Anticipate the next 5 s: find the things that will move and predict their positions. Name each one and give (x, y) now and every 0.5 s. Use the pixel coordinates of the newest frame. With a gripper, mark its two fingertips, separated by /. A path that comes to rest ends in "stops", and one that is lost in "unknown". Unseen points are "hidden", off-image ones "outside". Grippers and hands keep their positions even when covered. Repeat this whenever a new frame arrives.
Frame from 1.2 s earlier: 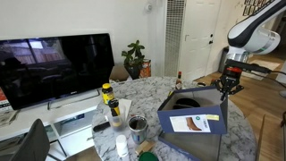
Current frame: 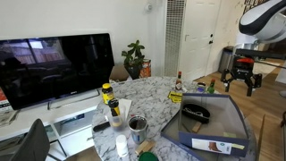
blue shoebox: (213, 124) (213, 124) (213, 124) (213, 124) (213, 124) (213, 124) (213, 124) (212, 124) (203, 120) (195, 116) (194, 111)
blue shoebox lid: (198, 136) (198, 136) (198, 136) (198, 136) (198, 136) (198, 136) (198, 136) (198, 135) (193, 129) (190, 122) (188, 117)
black case with glasses: (196, 113) (196, 113) (196, 113) (196, 113) (196, 113) (196, 113) (196, 113) (196, 113) (193, 110) (192, 106) (192, 103)
small wooden block: (197, 127) (197, 127) (197, 127) (197, 127) (197, 127) (197, 127) (197, 127) (196, 127) (190, 121) (184, 116) (183, 111)
gripper: (248, 97)/(228, 93) (256, 95)/(233, 92) (245, 89)/(225, 87) (234, 86)/(218, 87) (232, 85)/(217, 87) (226, 92)/(216, 94) (222, 94)/(214, 98) (219, 93)/(211, 97) (217, 98)/(214, 99) (217, 98)/(216, 98) (218, 97)/(217, 97)

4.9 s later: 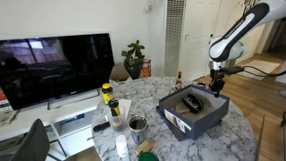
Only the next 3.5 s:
gripper: (217, 97)/(217, 97) (217, 97)/(217, 97) (217, 99)/(217, 99) (218, 101)/(218, 101) (221, 102)/(218, 102) (226, 102)/(217, 102) (230, 90)/(219, 89) (239, 66)/(228, 65)

